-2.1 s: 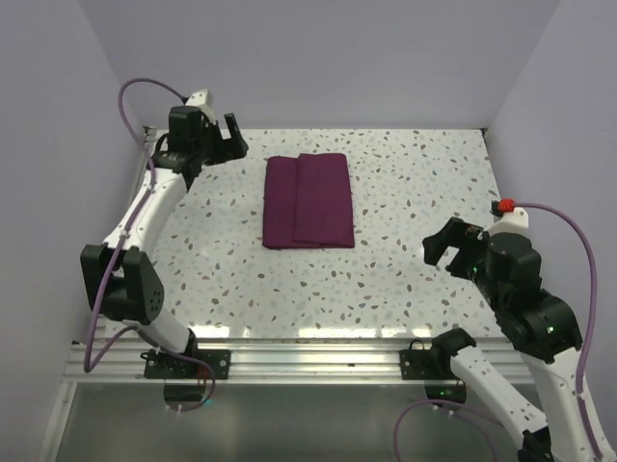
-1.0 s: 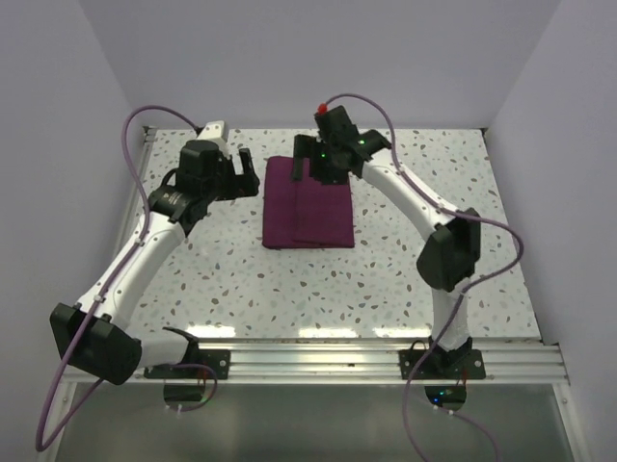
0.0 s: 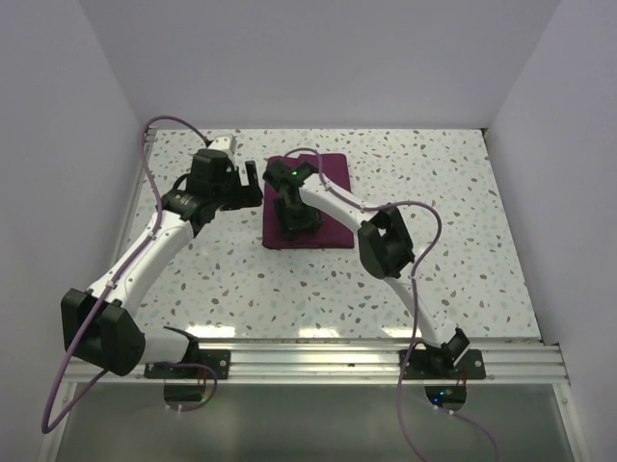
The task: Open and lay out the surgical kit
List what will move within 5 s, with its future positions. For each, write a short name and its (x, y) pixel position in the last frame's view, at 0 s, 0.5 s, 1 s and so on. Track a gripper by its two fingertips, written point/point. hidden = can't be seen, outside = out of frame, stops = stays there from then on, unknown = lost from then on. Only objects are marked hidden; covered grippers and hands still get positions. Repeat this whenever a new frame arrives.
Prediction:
purple cloth wrap: (308, 201) (307, 203) (308, 202) (328, 207) (338, 209) stops
robot's left gripper: (229, 197)/(261, 194) (233, 196)/(264, 193) (257, 189)/(285, 190) (305, 207)/(330, 215) (307, 220)/(326, 227) (312, 219)/(312, 219) (228, 172)/(255, 172) (208, 212)/(239, 207) (268, 196)/(297, 202) (296, 218)/(321, 231) (294, 229)/(315, 239)
robot's right gripper: (293, 238)/(313, 233) (300, 240)/(303, 239) (321, 220)/(321, 220) (394, 230)/(394, 230) (414, 224)/(446, 226) (414, 205)/(447, 207) (404, 193)/(437, 197) (389, 182)/(420, 186) (390, 201)/(421, 204) (393, 205)/(425, 208) (397, 204)/(429, 207)

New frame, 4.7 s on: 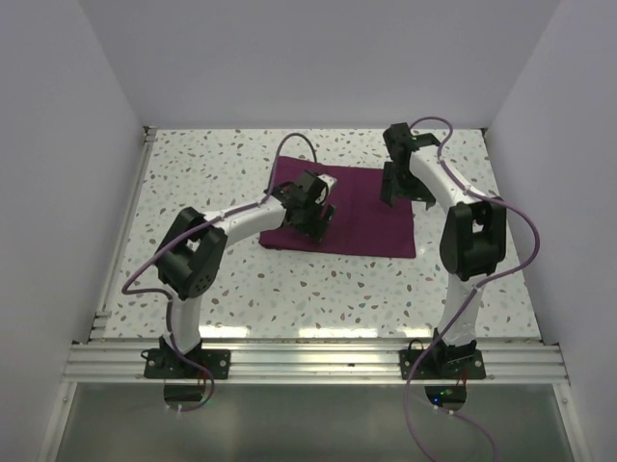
purple cloth wrap: (338, 209) (338, 209) (338, 209) (308, 210) (299, 210) stops
robot's left gripper: (296, 224)/(319, 235) (307, 235)/(311, 237) (287, 214)/(287, 214) (176, 245)/(206, 237) (172, 232)/(203, 221) (169, 234)/(201, 223) (170, 233)/(201, 222) (171, 229)/(203, 218) (166, 212)/(199, 200) (154, 198)/(187, 180) (153, 217)/(185, 196)
robot's right gripper: (394, 205)/(427, 208) (398, 205)/(430, 208) (396, 201)/(429, 204) (390, 194)/(422, 197) (382, 171)/(407, 177) (388, 172)/(404, 176) (394, 175)/(395, 176) (397, 175)/(397, 175) (373, 170)/(373, 170) (395, 276)/(395, 276) (387, 298)/(421, 303)

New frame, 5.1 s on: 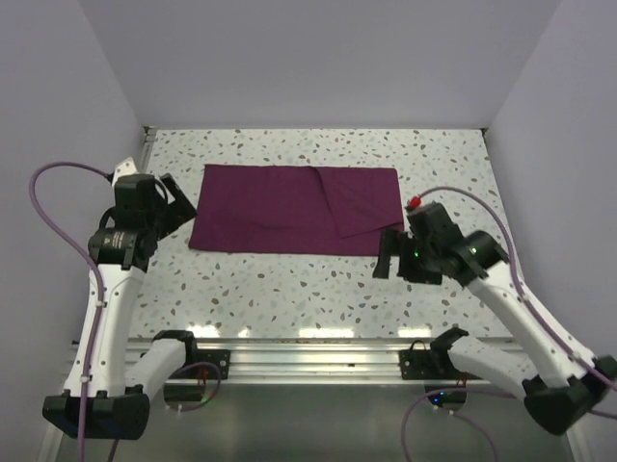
purple cloth wrap: (299, 210) (299, 210) (299, 210) (299, 210) (299, 210) (302, 225) (308, 254) stops
robot's left gripper: (157, 228)/(189, 207) (175, 244)/(205, 227) (184, 240)/(214, 225) (184, 237)/(215, 224) (182, 235)/(213, 222) (172, 203)/(203, 187) (167, 216)/(199, 197) (184, 248)/(214, 233) (195, 214)/(222, 203) (194, 201)/(220, 192) (198, 197)/(219, 189)
robot's right gripper: (375, 275)/(409, 279) (330, 209)/(353, 208) (319, 198)/(340, 196) (338, 204)/(340, 203) (347, 199)/(347, 199) (363, 284)/(363, 284) (383, 333)/(418, 323) (343, 290)/(377, 280) (342, 242)/(376, 239) (366, 186)/(394, 193) (383, 183)/(407, 191)

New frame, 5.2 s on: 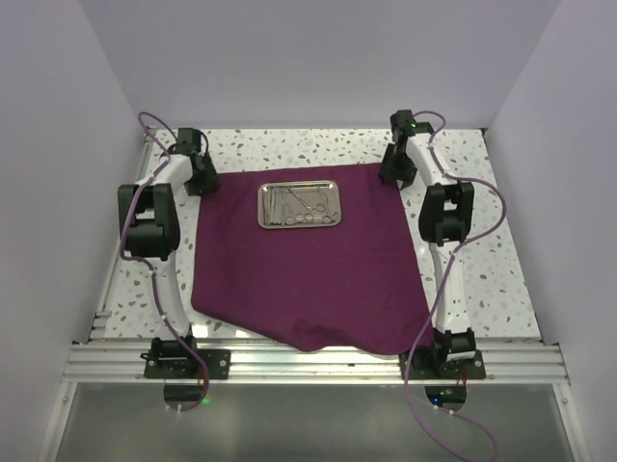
purple cloth wrap: (308, 257) (309, 246) (308, 230) (309, 230) (309, 230) (309, 230) (309, 230) (311, 226) (314, 219) stops
steel tray of surgical instruments: (299, 204) (300, 194) (302, 178) stops
robot's left gripper: (202, 194)/(216, 189) (216, 171)/(216, 171) (205, 154)/(228, 141) (182, 205)/(211, 191) (162, 233)/(191, 215) (152, 243)/(180, 223) (154, 243)/(182, 223) (156, 243)/(183, 223) (167, 223)/(195, 207) (179, 222)/(207, 207) (213, 244)/(238, 232)
robot's right gripper: (383, 184)/(399, 189) (386, 179)/(386, 179) (382, 145)/(406, 158) (340, 146)/(370, 154) (237, 255)/(263, 239) (230, 285)/(253, 265) (240, 292)/(254, 279) (251, 279)/(251, 279) (290, 182)/(320, 176) (250, 220)/(276, 205) (254, 232)/(279, 216)

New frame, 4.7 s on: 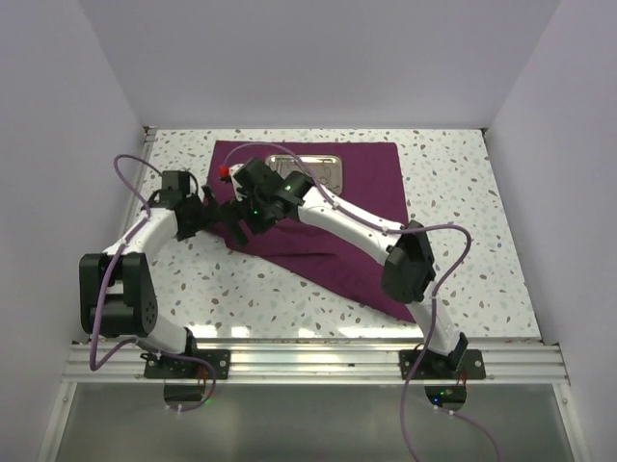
purple cloth wrap: (314, 217) (314, 217) (314, 217) (313, 219) (307, 231) stops
robot's left gripper: (196, 233)/(222, 220) (221, 235)/(243, 225) (236, 225)/(244, 221) (227, 213)/(227, 213) (192, 268)/(216, 260) (178, 273)/(212, 257) (204, 234)/(230, 222) (219, 230)/(237, 226) (230, 175)/(244, 171) (252, 168)/(265, 163) (267, 174)/(273, 172)
robot's right gripper: (237, 241)/(262, 224) (266, 243)/(291, 228) (275, 239)/(300, 224) (282, 234)/(307, 221) (326, 245)/(357, 236) (335, 254)/(369, 244) (295, 178)/(325, 173) (307, 167)/(335, 167) (337, 172)/(350, 173) (340, 178)/(346, 179) (345, 178)/(345, 178)

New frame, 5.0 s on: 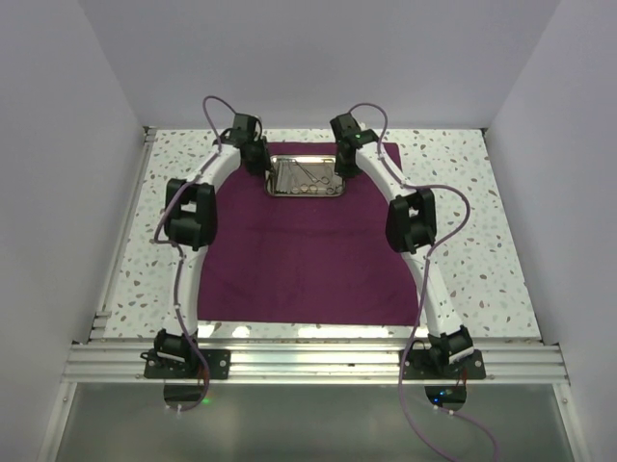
steel tray of surgical instruments: (306, 176) (304, 183) (302, 187) (300, 198) (300, 200) (303, 186) (303, 185) (300, 195) (301, 198) (304, 190) (304, 190)
robot's left gripper: (267, 173)/(273, 171) (266, 179)/(269, 179) (261, 188)/(264, 188) (258, 191)/(261, 190) (260, 205)/(263, 204) (265, 180)/(268, 179) (265, 178)/(268, 177) (259, 191)/(262, 190) (260, 196)/(263, 195) (264, 188)/(267, 187) (250, 189)/(274, 184)
robot's right gripper: (345, 178)/(345, 178) (345, 181)/(345, 181) (343, 196)/(343, 196) (346, 193)/(346, 193) (343, 207)/(343, 207) (343, 183)/(343, 183) (345, 181)/(345, 181) (346, 188)/(346, 188) (343, 200)/(343, 200) (342, 190)/(345, 190) (330, 179)/(353, 180)

